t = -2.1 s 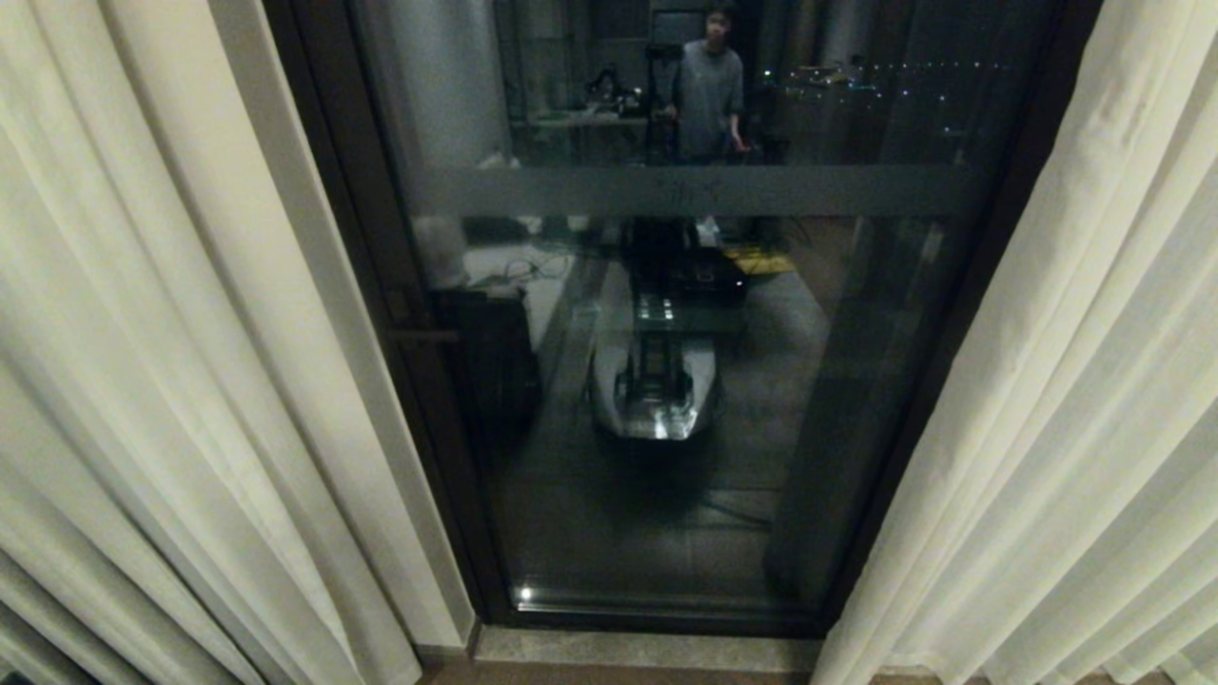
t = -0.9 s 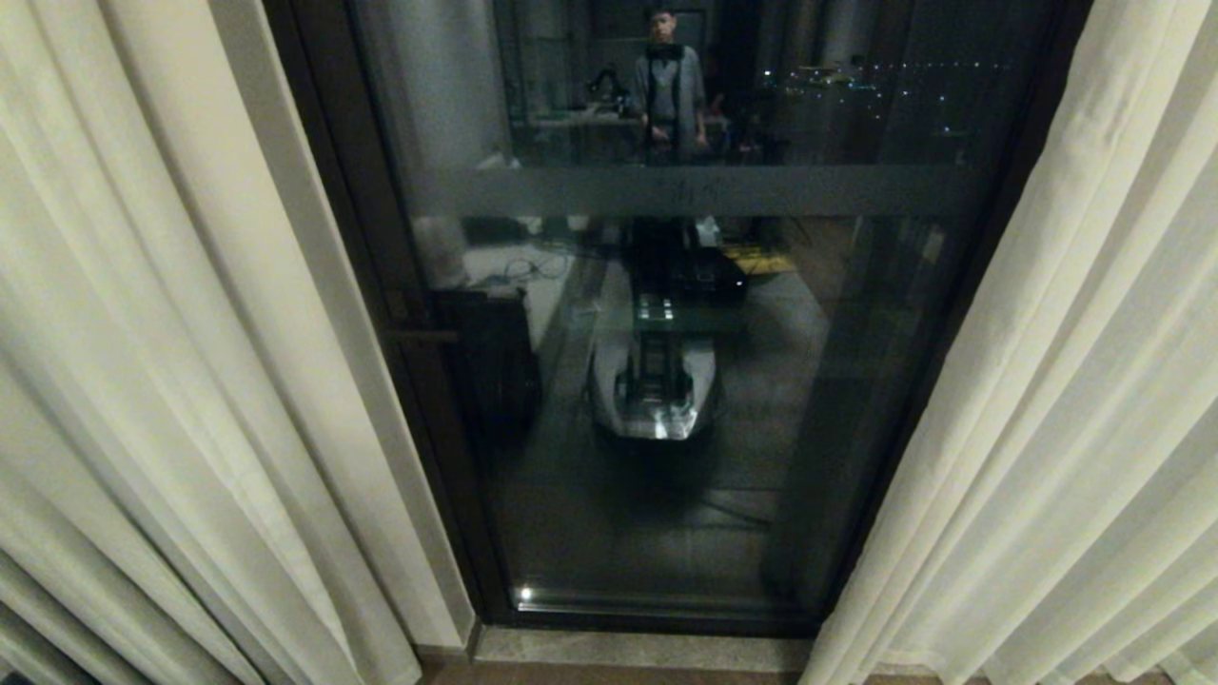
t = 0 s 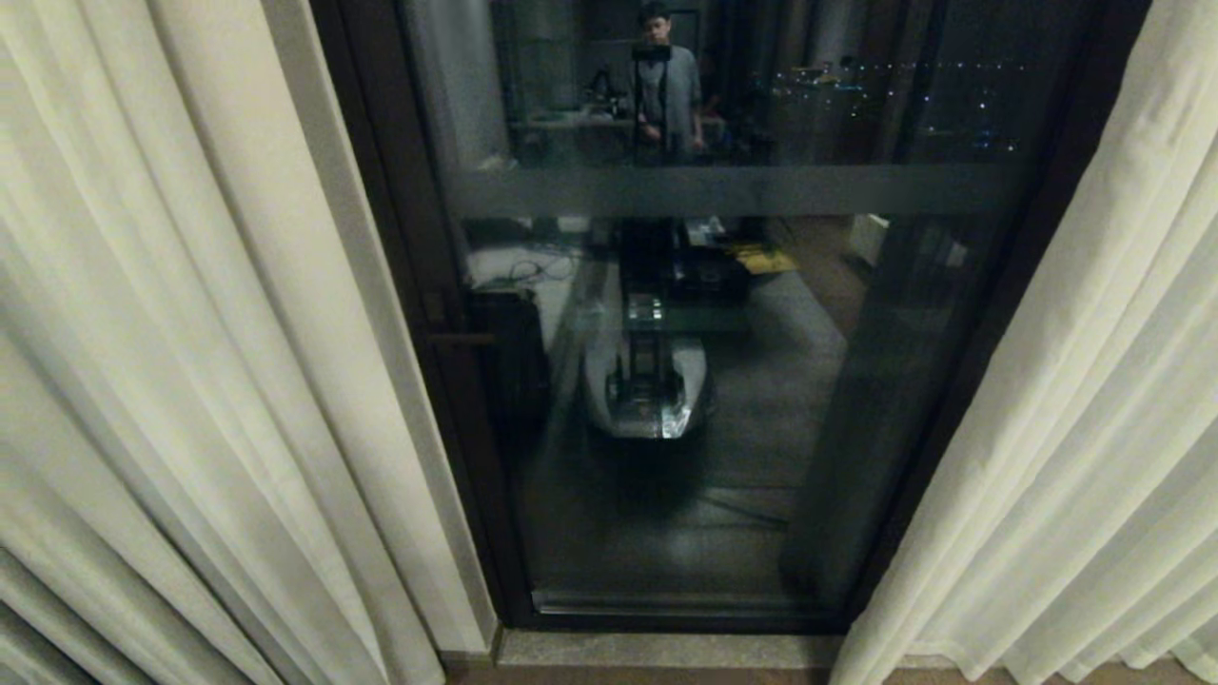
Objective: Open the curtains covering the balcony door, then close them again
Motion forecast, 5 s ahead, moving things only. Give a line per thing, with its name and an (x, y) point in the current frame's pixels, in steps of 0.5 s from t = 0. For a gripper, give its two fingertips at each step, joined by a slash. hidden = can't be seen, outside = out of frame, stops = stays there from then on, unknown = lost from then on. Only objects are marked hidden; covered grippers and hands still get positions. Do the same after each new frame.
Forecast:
left gripper: outside outside outside outside outside outside outside (10, 144)/(66, 172) (52, 131)/(121, 161) (98, 122)/(169, 154) (117, 123)/(192, 159)

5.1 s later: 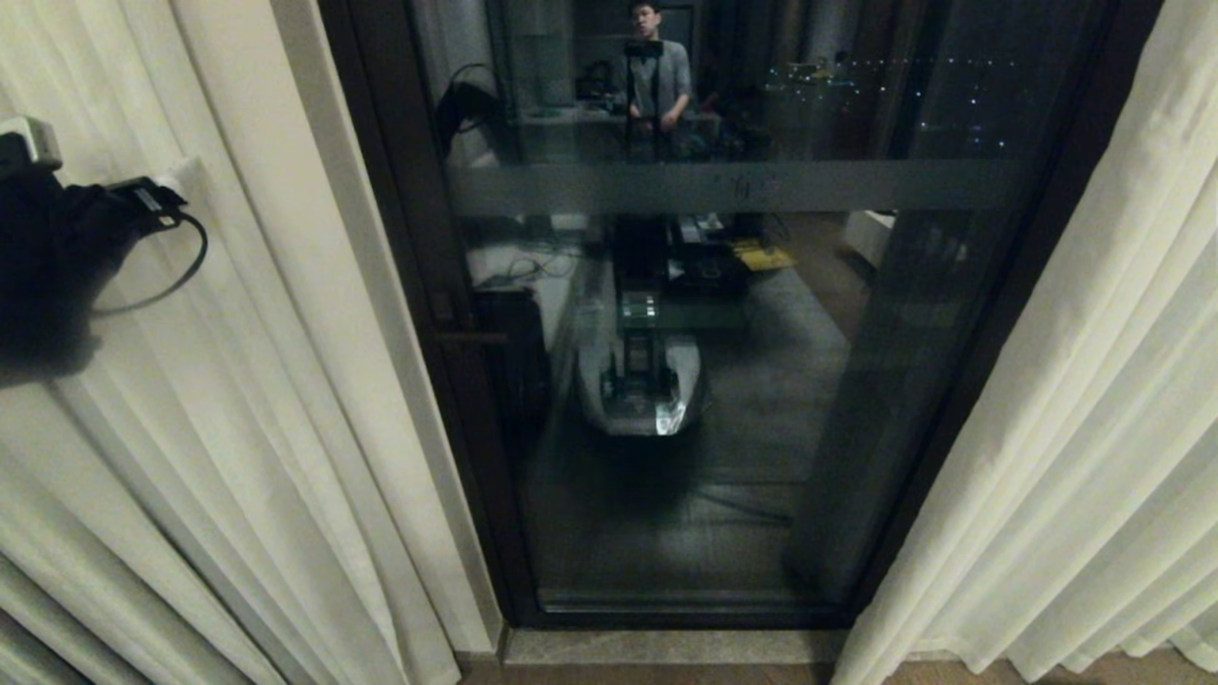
white sheer curtain panel: (171, 373) (171, 373) (174, 373) (178, 372) (187, 371) (202, 369) (215, 367) (218, 367) (221, 366) stops
left gripper: (122, 124)/(198, 160) (125, 124)/(153, 142) (116, 112)/(129, 122) (123, 96)/(130, 104) (152, 79)/(160, 87) (214, 70)/(221, 77) (268, 76)/(276, 84) (295, 103)/(303, 111) (324, 117)/(331, 124) (353, 123)/(359, 129) (369, 120)/(375, 126)

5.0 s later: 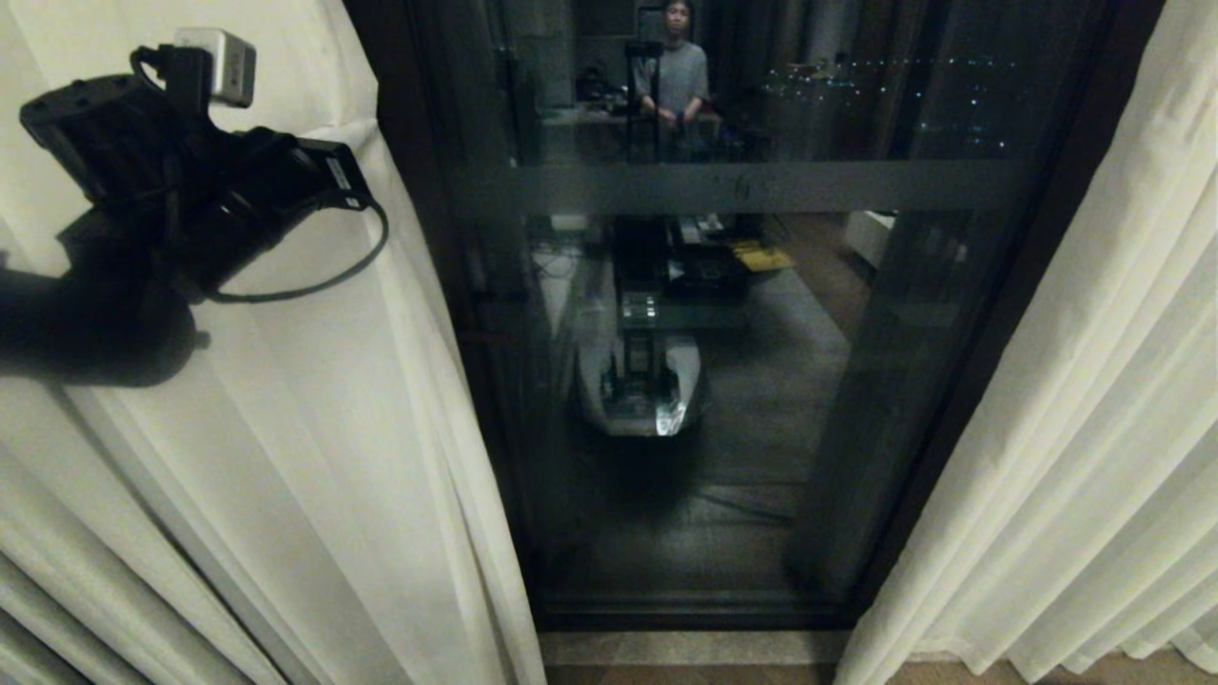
white sheer curtain panel: (1090, 419) (1068, 402) (1046, 386) (1024, 370) (991, 357) (958, 348) (924, 340) (888, 334) (853, 328) (816, 322) (788, 318)
left gripper: (369, 120)/(375, 126) (371, 121)/(377, 126) (373, 121)/(379, 127) (375, 122)/(381, 128) (379, 123)/(385, 129) (383, 123)/(389, 129) (386, 122)/(392, 128) (386, 126)/(392, 132) stops

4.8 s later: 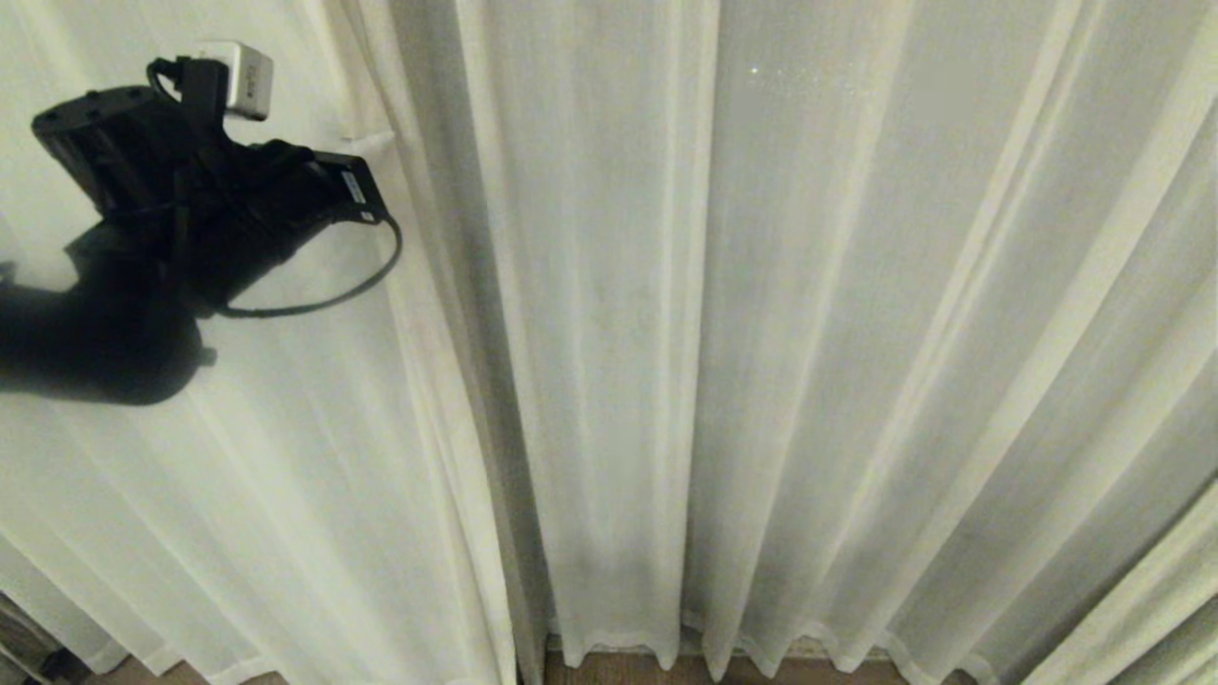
white sheer curtain panel: (238, 356) (241, 354) (254, 353) (276, 348) (298, 343) (283, 347) (267, 350) (254, 352) (246, 353) (236, 355) (224, 359)
white sheer curtain panel: (797, 320) (774, 316) stops
left gripper: (388, 133)/(394, 139) (395, 133)/(401, 139) (409, 116)/(415, 122) (476, 97)/(482, 103) (546, 107)/(552, 112) (496, 107)/(502, 112) (446, 107)/(452, 112) (405, 108)/(418, 114) (383, 114)/(417, 119) (356, 110)/(415, 114) (309, 109)/(397, 117)

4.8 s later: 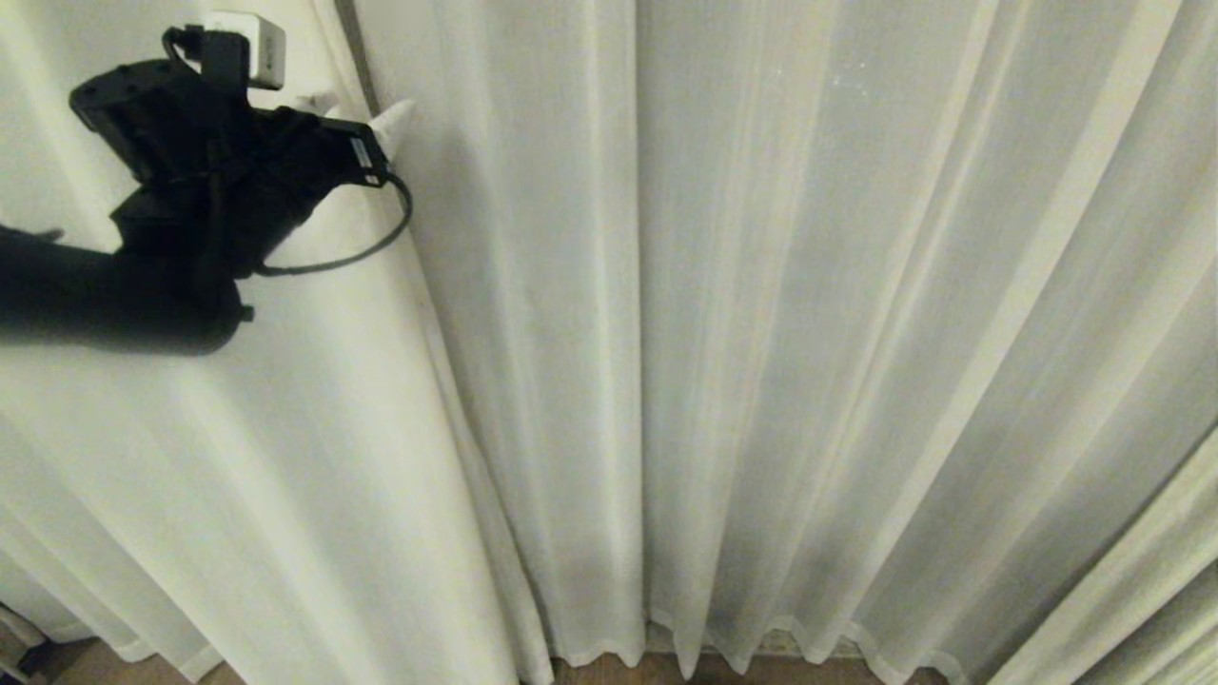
white sheer curtain panel: (230, 356) (215, 364) (200, 369) stops
left gripper: (335, 95)/(413, 101) (271, 129)/(373, 142) (237, 147)/(351, 163) (269, 169)/(326, 181) (272, 263)/(282, 273) (225, 410)/(234, 420) (185, 537)/(192, 548) outside outside outside outside

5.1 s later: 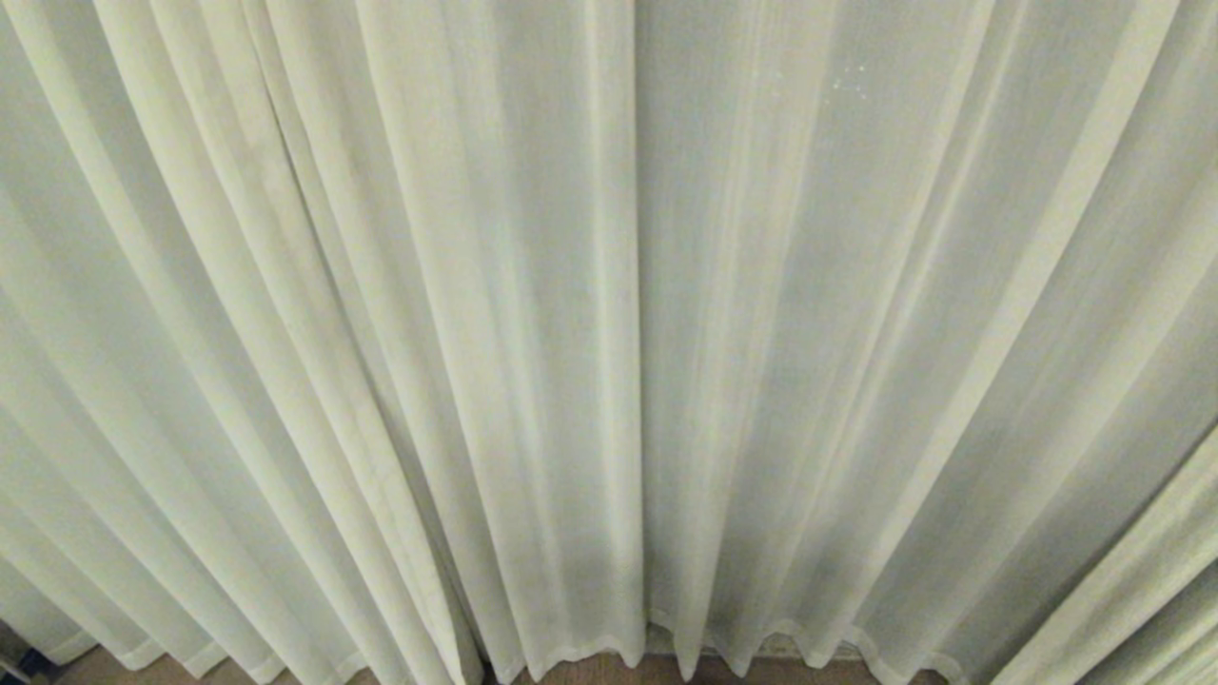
white sheer curtain panel: (192, 371) (192, 371) (203, 367) (231, 358) (266, 348) (302, 339) (340, 331) (382, 324) (424, 317) (467, 311) (523, 305)
white sheer curtain panel: (767, 314) (767, 314) (780, 315) (812, 321) (851, 327) (893, 334) (933, 341) (968, 348) (1004, 358) (1035, 372) (1065, 390)

